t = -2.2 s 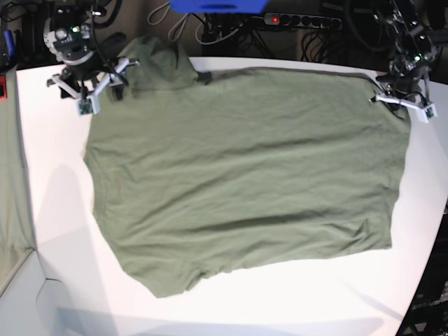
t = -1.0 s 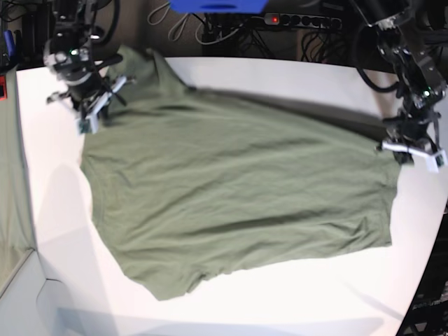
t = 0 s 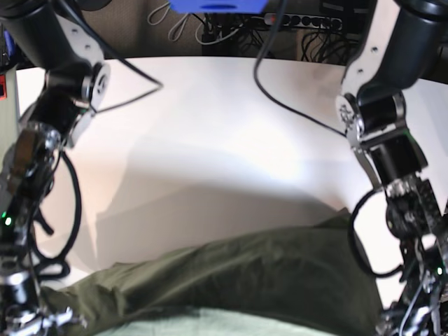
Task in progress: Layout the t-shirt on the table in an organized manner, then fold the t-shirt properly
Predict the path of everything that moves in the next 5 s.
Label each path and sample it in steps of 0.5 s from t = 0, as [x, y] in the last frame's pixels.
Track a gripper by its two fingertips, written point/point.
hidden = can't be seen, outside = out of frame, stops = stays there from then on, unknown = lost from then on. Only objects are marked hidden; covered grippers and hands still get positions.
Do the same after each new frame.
green t-shirt: [245, 294] [193, 308] [190, 314] [194, 293] [197, 272] [201, 258] [208, 272] [214, 286] [165, 301] [124, 303] [175, 252]
robot's left gripper: outside outside outside outside outside [406, 263]/[406, 264] [427, 288]/[426, 289] outside outside outside [372, 319]/[371, 319]
robot's right gripper: outside outside outside outside [40, 333]/[37, 333] [45, 244]/[43, 244] [36, 279]/[33, 279] outside outside outside [47, 275]/[45, 275]

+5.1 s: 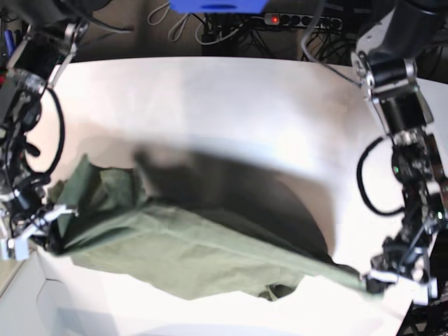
green t-shirt: [186, 242] [200, 219] [215, 197] [222, 183] [224, 175] [225, 172] [225, 172] [227, 172] [236, 171] [242, 169] [245, 166]
robot's left gripper: [373, 299]/[373, 299] [365, 187]/[364, 188] [401, 142]/[400, 142] [394, 113]/[393, 114] [384, 91]/[377, 95] [426, 121]/[410, 131] [371, 238]/[357, 246] [337, 242]/[337, 242] [372, 214]/[372, 214] [390, 202]/[390, 202] [383, 224]/[383, 224]
robot's right gripper: [57, 255]/[55, 255] [94, 165]/[92, 165] [77, 160]/[74, 160] [89, 143]/[87, 143] [104, 128]/[95, 131] [64, 149]/[54, 151] [74, 158]/[64, 159] [72, 148]/[70, 148] [62, 146]/[60, 147] [76, 169]/[74, 170] [134, 230]/[132, 230]

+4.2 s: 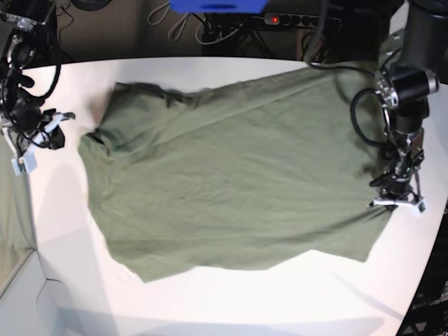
green t-shirt: [239, 170] [243, 168] [246, 165] [250, 161] [255, 151] [256, 148] [256, 148] [256, 147] [257, 144] [256, 141] [261, 141]
robot's left gripper: [387, 203]/[387, 203] [386, 210]/[386, 210] [386, 232]/[386, 232] [342, 229]/[342, 230] [352, 215]/[352, 215] [347, 209]/[347, 210] [345, 208]/[345, 208] [360, 233]/[360, 233] [365, 236]/[365, 237] [367, 211]/[367, 211] [374, 202]/[374, 202]
robot's right gripper: [63, 147]/[60, 147] [105, 221]/[102, 222] [128, 219]/[126, 219] [129, 176]/[127, 177] [112, 145]/[110, 146] [103, 118]/[101, 120] [94, 201]/[92, 201] [120, 176]/[118, 177] [119, 143]/[117, 144] [76, 186]/[73, 188] [108, 205]/[86, 214]

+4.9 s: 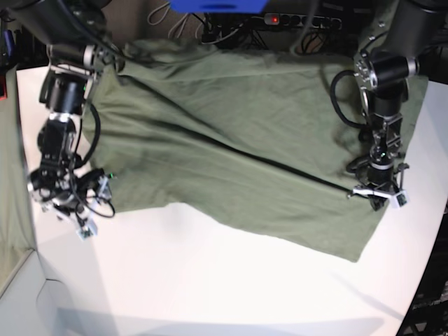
green t-shirt: [260, 141] [261, 143] [262, 144] [262, 146] [258, 143] [257, 143] [259, 143] [259, 146] [255, 149] stops
robot's right gripper: [106, 198]/[84, 207] [126, 204]/[105, 211] [118, 210]/[117, 210] [140, 205]/[139, 206] [147, 165]/[138, 179] [163, 206]/[149, 221] [175, 209]/[163, 221] [179, 227]/[165, 236] [140, 285]/[125, 293] [170, 249]/[154, 260] [166, 185]/[152, 198]

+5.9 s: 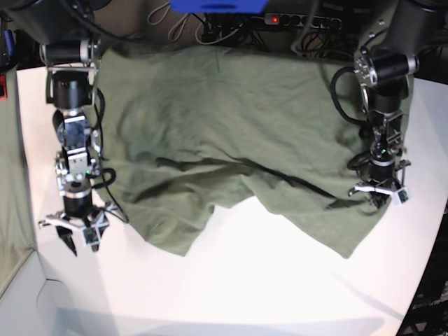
green t-shirt: [249, 138] [248, 138] [247, 138] [246, 139] [246, 139] [251, 134] [254, 132] [255, 132] [253, 132] [246, 135] [223, 141]
robot's left gripper: [376, 199]/[376, 199] [376, 201]/[376, 202] [376, 200]/[375, 200] [381, 236]/[381, 236] [345, 228]/[345, 228] [379, 205]/[379, 205] [368, 208]/[367, 208] [367, 208]/[367, 208] [366, 208]/[366, 208] [354, 219]/[354, 219] [373, 253]/[373, 253]
robot's right gripper: [95, 252]/[78, 256] [148, 216]/[131, 223] [98, 181]/[82, 186] [104, 169]/[88, 176] [101, 164]/[85, 171] [101, 140]/[86, 149] [105, 148]/[89, 160] [146, 210]/[130, 218] [138, 196]/[123, 203] [139, 213]/[125, 219] [84, 255]/[69, 256]

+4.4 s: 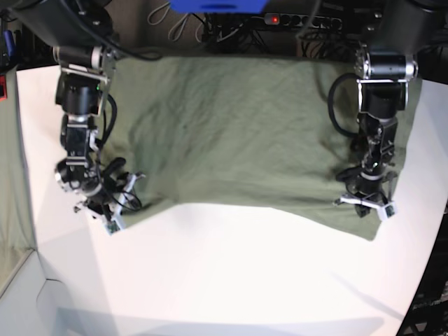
green t-shirt: [252, 133] [229, 139] [215, 143] [212, 144] [213, 151] [215, 158] [218, 161] [221, 164] [223, 167] stops
robot's left gripper: [359, 215]/[359, 215] [356, 247]/[356, 247] [366, 232]/[366, 232] [348, 187]/[348, 187] [357, 200]/[357, 200] [389, 216]/[389, 216] [393, 233]/[393, 233] [376, 149]/[376, 149] [381, 178]/[381, 178] [381, 192]/[381, 192] [403, 175]/[402, 176]
robot's right gripper: [135, 203]/[120, 210] [102, 241]/[87, 244] [78, 262]/[63, 263] [123, 195]/[107, 202] [137, 185]/[123, 192] [156, 228]/[141, 233] [118, 222]/[102, 227] [123, 158]/[108, 166] [125, 160]/[110, 168] [119, 145]/[103, 154] [123, 122]/[104, 132]

